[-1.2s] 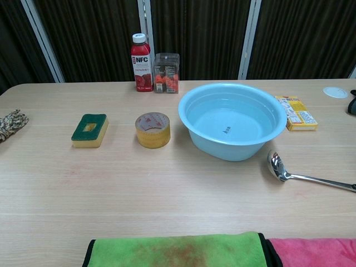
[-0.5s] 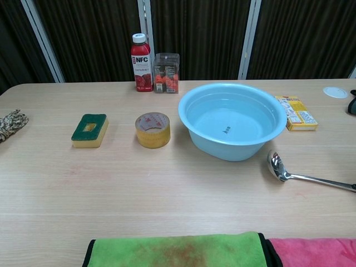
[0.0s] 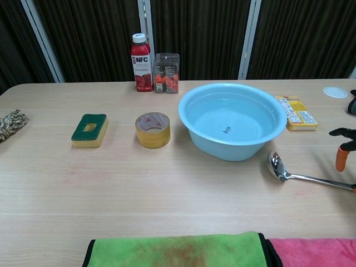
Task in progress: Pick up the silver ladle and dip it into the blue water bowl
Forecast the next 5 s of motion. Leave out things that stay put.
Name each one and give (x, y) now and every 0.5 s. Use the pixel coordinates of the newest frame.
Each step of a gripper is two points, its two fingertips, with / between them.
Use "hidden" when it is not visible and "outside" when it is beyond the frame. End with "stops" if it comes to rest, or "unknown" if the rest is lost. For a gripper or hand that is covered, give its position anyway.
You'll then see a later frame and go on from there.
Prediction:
silver ladle: (315, 177) (315, 177) (315, 177) (315, 177) (315, 177) (325, 187) (332, 194) (336, 189) (344, 180) (350, 158) (343, 131)
orange-tipped robot gripper: (340, 170)/(353, 190) (326, 169)/(339, 189) (322, 169)/(334, 187) (323, 172)/(334, 189) (322, 175)/(331, 189) (330, 183)/(333, 187) (340, 185)/(343, 190) (348, 177)/(350, 182) outside outside outside

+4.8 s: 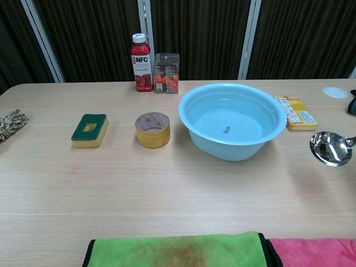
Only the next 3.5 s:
silver ladle: (350, 141) (332, 115) (295, 105) (270, 111) (256, 115) (254, 117) (258, 108) (270, 91)
orange-tipped robot gripper: outside outside (326, 80)/(329, 86) (294, 92)/(296, 97) (276, 97)/(280, 103) (272, 102)/(276, 108) (277, 94)/(280, 100) (291, 75)/(295, 81)

